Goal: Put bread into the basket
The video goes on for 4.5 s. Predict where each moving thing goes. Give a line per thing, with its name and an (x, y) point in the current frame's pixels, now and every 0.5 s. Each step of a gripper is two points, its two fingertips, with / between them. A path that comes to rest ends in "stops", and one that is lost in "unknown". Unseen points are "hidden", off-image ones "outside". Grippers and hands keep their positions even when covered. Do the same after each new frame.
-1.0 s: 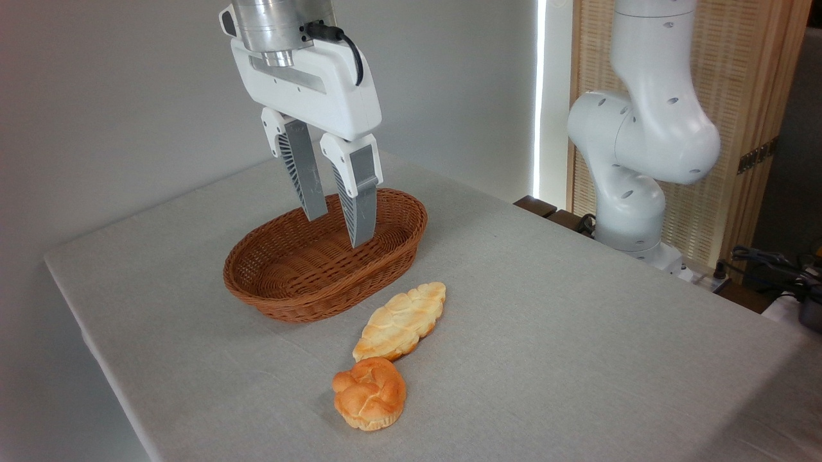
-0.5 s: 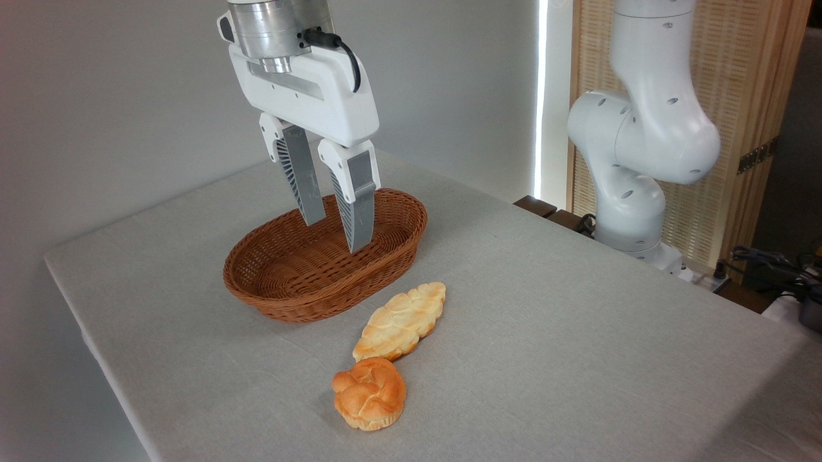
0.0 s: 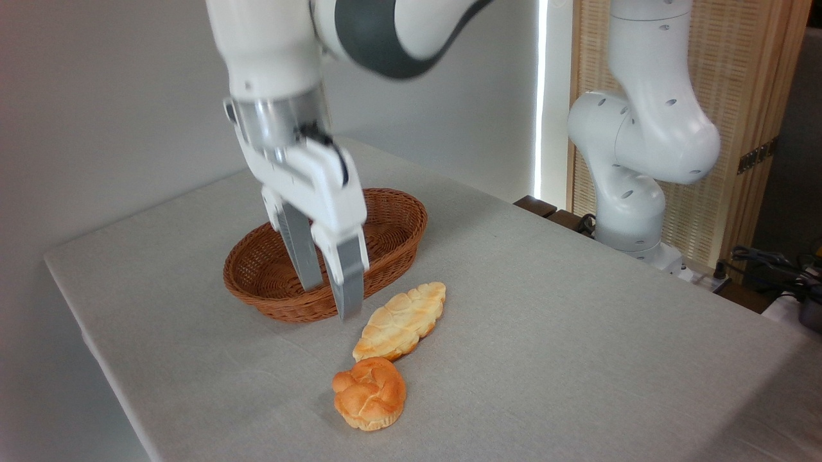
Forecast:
round golden bread roll: (370, 393) (370, 393) (363, 390) (355, 342) (317, 257) (303, 241) (317, 272) (320, 278) stops
robot gripper: (312, 286)/(351, 317) (347, 372)/(379, 407) (343, 382)/(368, 411) (339, 338)/(359, 362) (302, 255)/(322, 272) (273, 231)/(301, 245) (263, 245)/(304, 262) (287, 215)/(332, 242) (317, 201)/(366, 233) (308, 206)/(357, 236)

